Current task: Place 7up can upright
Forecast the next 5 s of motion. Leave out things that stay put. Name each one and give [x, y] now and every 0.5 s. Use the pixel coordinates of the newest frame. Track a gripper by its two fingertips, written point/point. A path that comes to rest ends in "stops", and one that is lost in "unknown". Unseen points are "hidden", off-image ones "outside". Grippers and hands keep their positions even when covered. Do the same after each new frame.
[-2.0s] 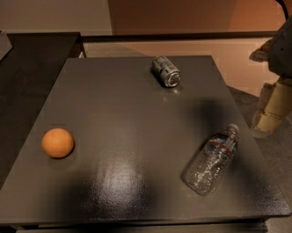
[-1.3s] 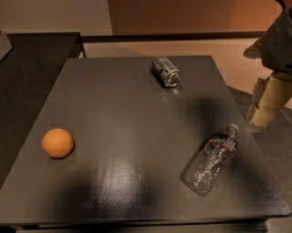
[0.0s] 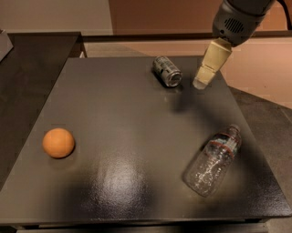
robot gripper with tan fingers: [198, 86]/[218, 45] [183, 79]/[222, 45] [177, 73]/[224, 49] [173, 69]/[224, 53] [169, 66]/[224, 56] [166, 66]/[222, 56] [160, 62]/[218, 53] [154, 61]/[210, 51] [149, 62]/[203, 51] [145, 64]/[198, 53] [142, 67]/[193, 56]

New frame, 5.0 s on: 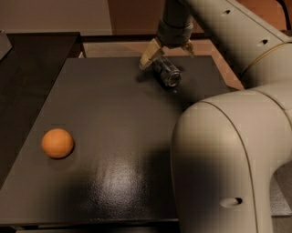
silver-green 7up can: [166, 71] [166, 71] [166, 71] [166, 71] [166, 71] [167, 71] [167, 71] [169, 66] [170, 58] [167, 48] [166, 42]
robot gripper with tan fingers: [142, 67]/[193, 56] [141, 70]/[190, 58] [140, 71]/[188, 60] [141, 73]/[188, 62] [141, 76]/[188, 65] [148, 75]/[183, 66] [155, 74]/[178, 67] [156, 69]/[179, 63] [156, 60]/[178, 54] [153, 49]/[173, 43] [152, 42]/[169, 36]

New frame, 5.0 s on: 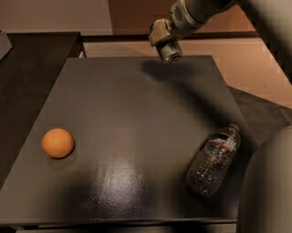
silver-green 7up can: [166, 42] [165, 42] [164, 41] [164, 41] [162, 39] [159, 37] [155, 39] [152, 43] [152, 48] [153, 51] [154, 52]
robot gripper with tan fingers: [152, 42]/[169, 36] [151, 42]/[169, 36] [150, 42]/[167, 35] [150, 42]/[166, 34] [148, 41]/[163, 33] [145, 39]/[159, 31] [142, 40]/[154, 32] [140, 43]/[152, 35] [140, 47]/[153, 39] [141, 49]/[154, 43] [142, 49]/[156, 44]

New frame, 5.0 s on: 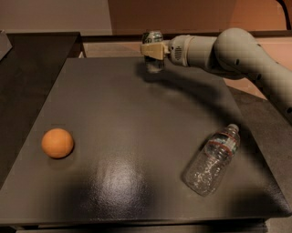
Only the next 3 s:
robot gripper with tan fingers: [142, 49]/[156, 44] [141, 50]/[157, 45] [141, 51]/[158, 46] [143, 51]/[161, 46] [145, 50]/[165, 46] stops

